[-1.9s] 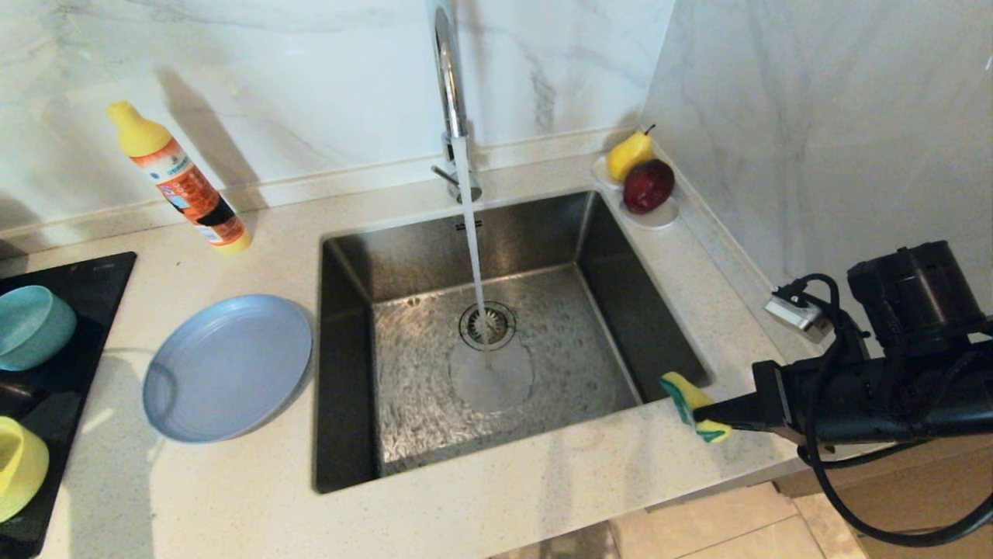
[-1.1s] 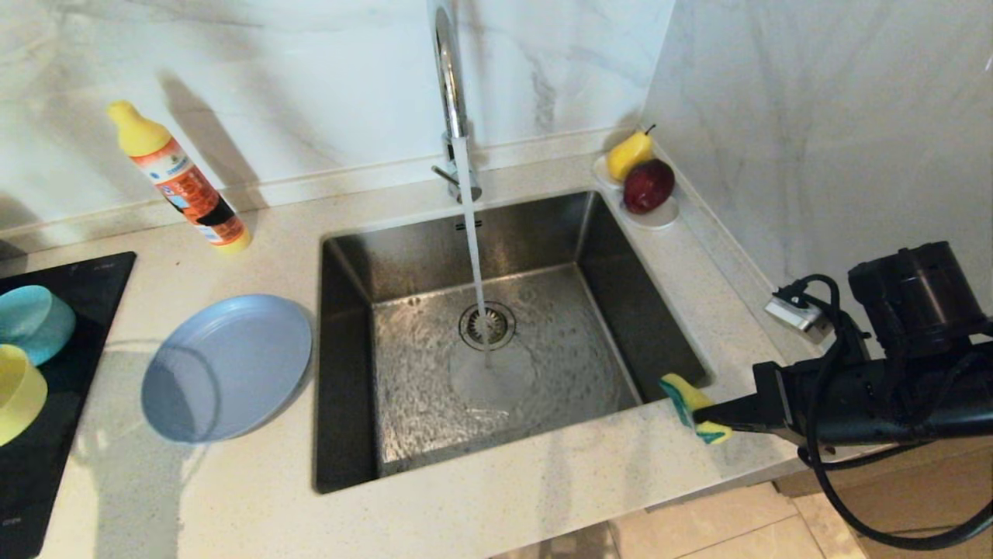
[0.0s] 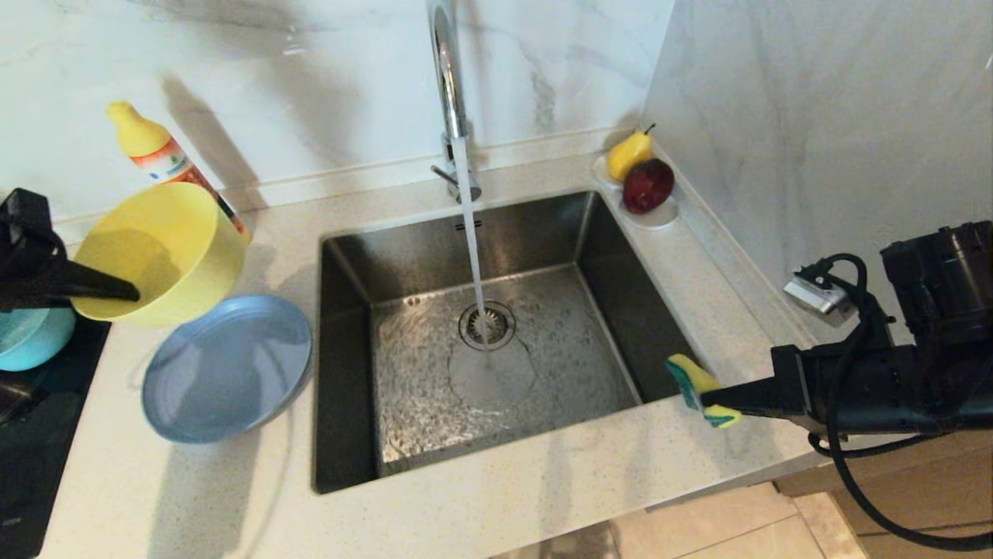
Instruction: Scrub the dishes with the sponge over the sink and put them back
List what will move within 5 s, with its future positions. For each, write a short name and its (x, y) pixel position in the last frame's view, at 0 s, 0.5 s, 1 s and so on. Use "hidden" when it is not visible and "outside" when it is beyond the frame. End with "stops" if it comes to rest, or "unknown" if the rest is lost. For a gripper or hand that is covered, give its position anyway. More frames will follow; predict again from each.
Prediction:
yellow bowl: (160, 255) (282, 262) (367, 275) (433, 291) (463, 297) (464, 305) (464, 303) (464, 303) (441, 292) (412, 248) (389, 210)
yellow and green sponge: (704, 391) (711, 384) (717, 383) (723, 385) (727, 386) stops
robot's left gripper: (95, 295) (229, 288) (348, 305) (403, 313) (429, 313) (432, 316) (420, 319) (430, 320) (399, 307) (355, 246) (339, 216)
robot's right gripper: (732, 401) (739, 396) (750, 396) (757, 397) (764, 397) (762, 402) stops

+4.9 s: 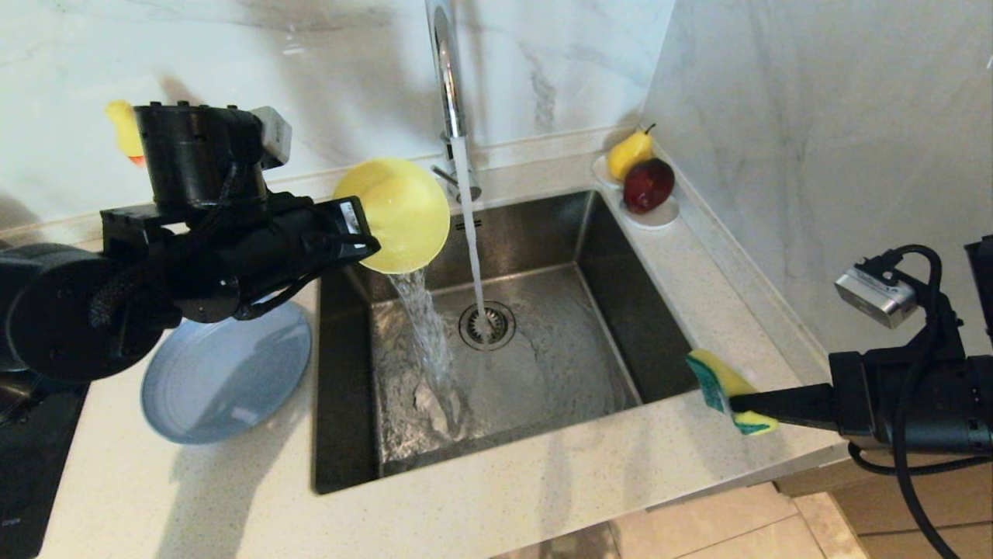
yellow bowl: (391, 216) (385, 195) (379, 174) (371, 180) (397, 233) (438, 278) (479, 323) (509, 342) (508, 326) (509, 322) (510, 318)
yellow and green sponge: (731, 393) (730, 386) (729, 379) (726, 380) (718, 390) (714, 371) (710, 352) (685, 338) (598, 360) (556, 361) (541, 354)
robot's left gripper: (342, 224) (324, 182) (327, 180) (316, 182) (350, 238) (391, 308) (439, 350) (458, 346) (457, 333) (462, 337) (464, 325)
robot's right gripper: (766, 407) (766, 401) (767, 394) (762, 392) (755, 402) (766, 386) (771, 367) (738, 355) (630, 379) (580, 364) (567, 357)

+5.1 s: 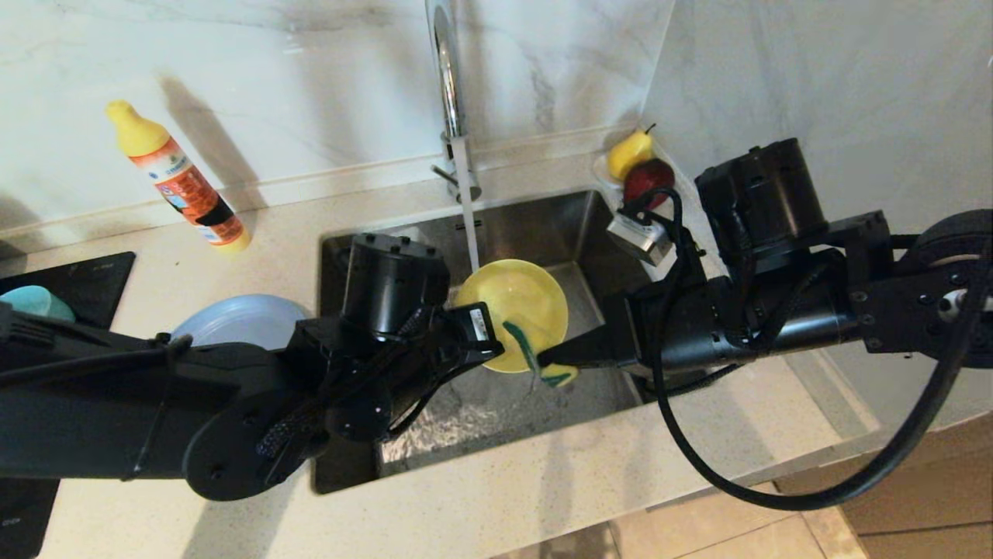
yellow bowl: (511, 317) (508, 325) (524, 349) (524, 346) (518, 338) (518, 322) (517, 314) (515, 314) (512, 313) (501, 308) (490, 303)
yellow and green sponge: (537, 353) (527, 339) (520, 328) (524, 322) (537, 316) (522, 326) (521, 323) (534, 306) (545, 291) (533, 284) (521, 278)
robot's left gripper: (462, 324) (457, 332) (471, 359) (471, 363) (462, 350) (465, 323) (468, 320) (466, 330) (453, 322) (438, 305) (438, 320)
robot's right gripper: (562, 357) (555, 337) (549, 307) (560, 293) (579, 291) (551, 318) (540, 300) (573, 273) (594, 267) (576, 297) (566, 256)

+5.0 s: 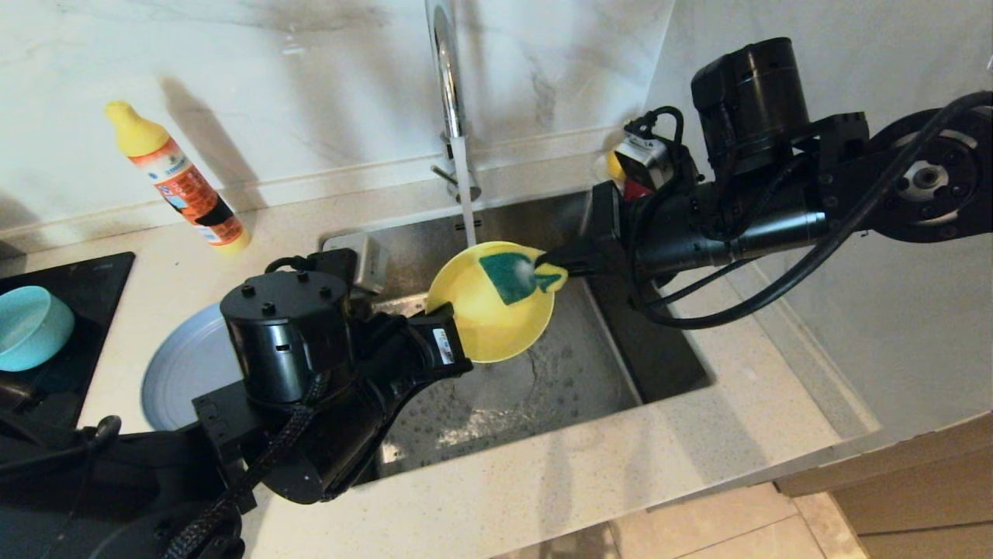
yellow bowl: (490, 303) (488, 304) (490, 304) (467, 300) (444, 322) (442, 313) (458, 292) (461, 291) (456, 303) (460, 308) (454, 302)
yellow and green sponge: (521, 278) (516, 278) (516, 303) (549, 291) (631, 229) (683, 251) (691, 287) (695, 297) (702, 297) (703, 305) (703, 313)
robot's left gripper: (438, 320) (438, 322) (440, 306) (419, 306) (396, 341) (400, 332) (428, 308) (427, 321) (417, 327) (424, 327) (432, 330)
robot's right gripper: (566, 256) (557, 256) (541, 295) (572, 289) (675, 208) (733, 255) (734, 285) (747, 303) (752, 303) (750, 309) (748, 324)

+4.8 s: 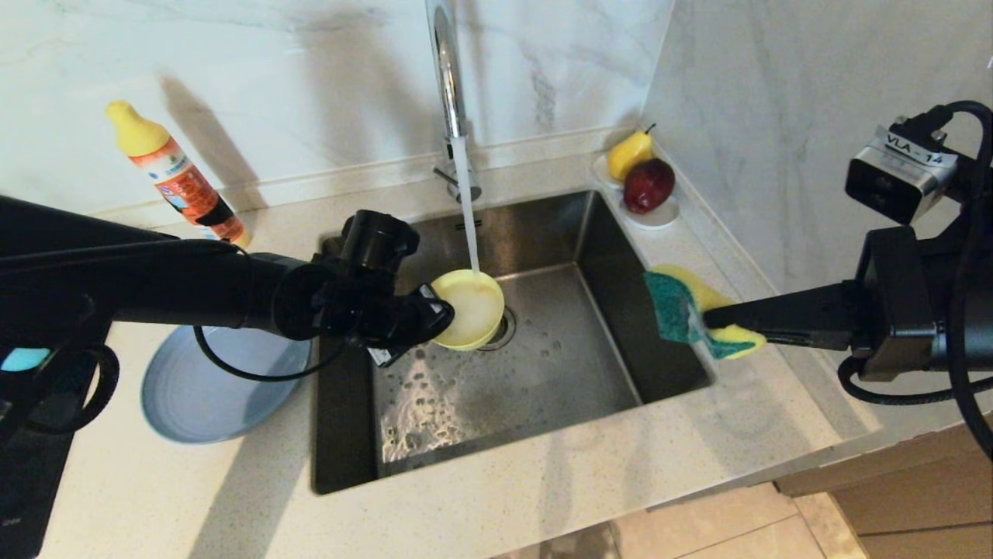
yellow bowl: (464, 311) (439, 289) (415, 268) (393, 245) (383, 234) (387, 241) (393, 256) (379, 246) (354, 222) (303, 221) (215, 247)
yellow and green sponge: (703, 312) (703, 313) (704, 315) (706, 314) (706, 314) (704, 315) (704, 314) (705, 316) (705, 320) (701, 326) (697, 331)
robot's left gripper: (429, 331) (422, 331) (377, 289) (346, 254) (337, 242) (341, 234) (352, 249) (338, 232) (308, 226) (261, 242) (141, 275)
robot's right gripper: (748, 319) (748, 327) (749, 325) (751, 322) (752, 320) (748, 322) (747, 322) (750, 321) (749, 327) (746, 334) (739, 339)

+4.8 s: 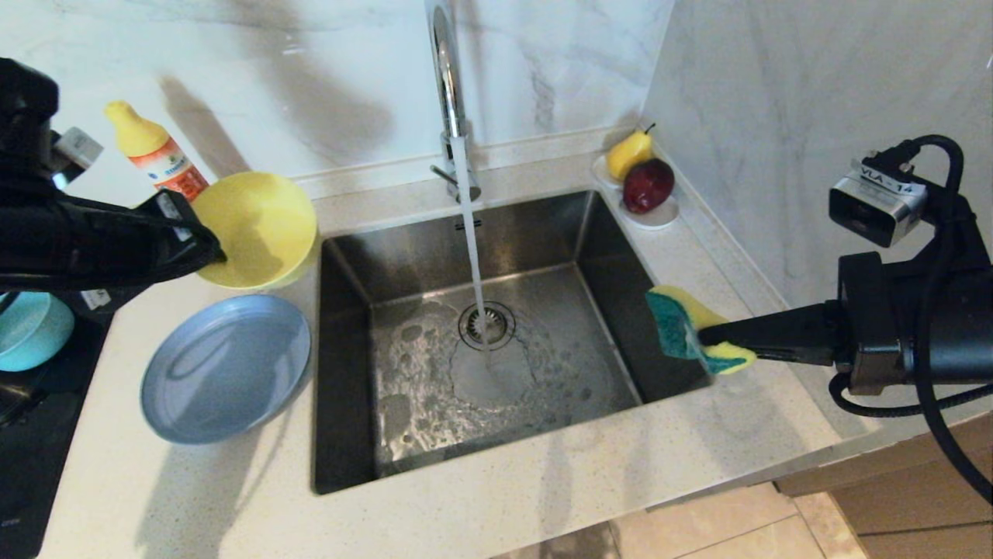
yellow bowl: (250, 231) (163, 270) (75, 309) (32, 348) (18, 388) (5, 428) (0, 440) stops
robot's left gripper: (200, 260) (78, 303) outside outside outside outside outside outside outside outside (53, 416)
robot's right gripper: (741, 337) (737, 339) (733, 339) (724, 339) (723, 337) (726, 335) (730, 335) (728, 338) (724, 345) stops

